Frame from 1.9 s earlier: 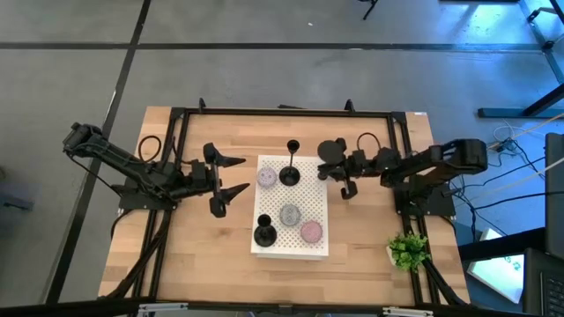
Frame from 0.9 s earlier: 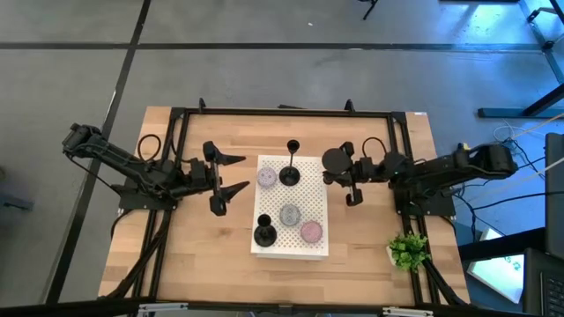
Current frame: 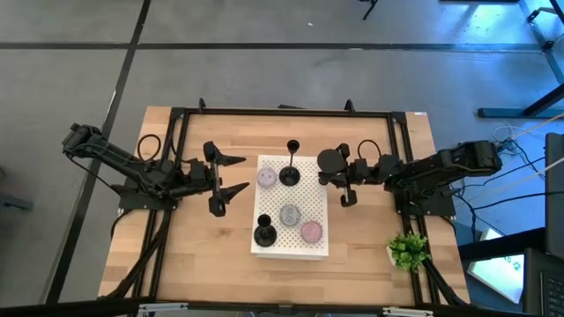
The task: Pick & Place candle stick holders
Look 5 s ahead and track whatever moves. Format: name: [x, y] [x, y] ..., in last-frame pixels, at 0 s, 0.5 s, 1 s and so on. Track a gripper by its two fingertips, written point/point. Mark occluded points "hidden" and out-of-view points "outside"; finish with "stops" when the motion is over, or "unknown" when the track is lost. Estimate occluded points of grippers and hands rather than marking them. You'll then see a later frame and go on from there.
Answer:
robot's right gripper: [318, 174]/[318, 173] [314, 174]/[314, 173] [312, 173]/[312, 172] [317, 167]/[317, 166] [314, 167]/[314, 167] [313, 168]/[314, 166] [313, 168]/[313, 166] [313, 167]/[313, 166] [312, 164]/[312, 164] [310, 168]/[310, 168] [304, 173]/[304, 172]

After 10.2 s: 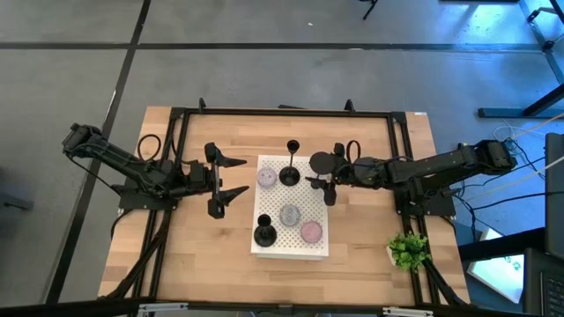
tall black candlestick holder: [320, 168] [320, 168] [321, 168] [318, 166] [319, 166] [312, 164] [305, 159] [307, 155] [317, 160] [326, 167] [332, 163]
robot's right gripper: [305, 178]/[309, 163] [305, 180]/[308, 165] [305, 180]/[309, 165] [306, 177]/[311, 162] [307, 177]/[311, 163] [307, 176]/[311, 164] [309, 170]/[310, 169] [310, 167]/[311, 166] [315, 168]/[315, 167] [318, 177]/[318, 176] [322, 174]/[322, 172]

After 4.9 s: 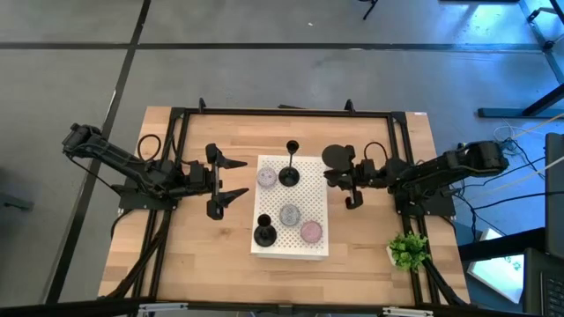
tall black candlestick holder: [334, 164] [323, 162] [319, 162] stops
robot's right gripper: [324, 174]/[324, 173] [314, 171]/[314, 169] [312, 172]/[311, 170] [310, 171]/[310, 170] [308, 169]/[308, 168] [307, 168]/[307, 165] [307, 169]/[307, 167] [307, 172]/[307, 169] [306, 173]/[306, 167] [306, 175]/[307, 163] [308, 181]/[308, 164]

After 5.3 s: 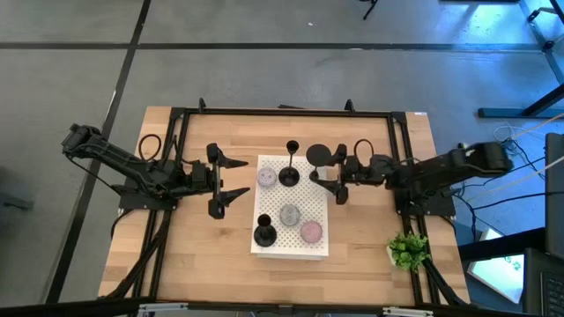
robot's right gripper: [312, 180]/[313, 162] [325, 180]/[325, 162] [330, 183]/[328, 164] [332, 182]/[330, 163] [336, 186]/[331, 167] [340, 184]/[337, 166] [346, 186]/[341, 168] [353, 189]/[348, 171] [357, 194]/[351, 175] [363, 203]/[355, 184] [367, 201]/[361, 182]

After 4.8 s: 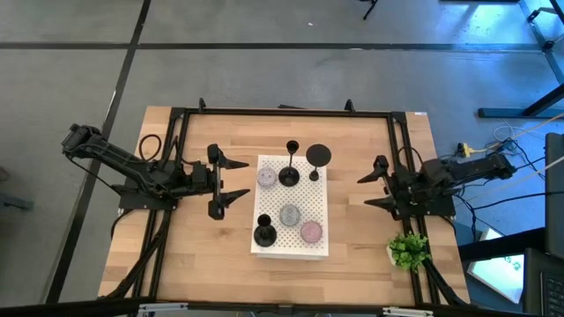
robot's left gripper: [249, 166]/[250, 190] [249, 166]/[250, 190] [249, 166]/[250, 190] [249, 166]/[250, 190] [249, 166]/[250, 190] [249, 172]/[248, 196] [233, 167]/[232, 191] [225, 160]/[225, 183] stops
robot's right gripper: [364, 202]/[357, 183] [370, 202]/[363, 183] [368, 205]/[361, 186] [361, 200]/[356, 181] [353, 190]/[352, 173] stops

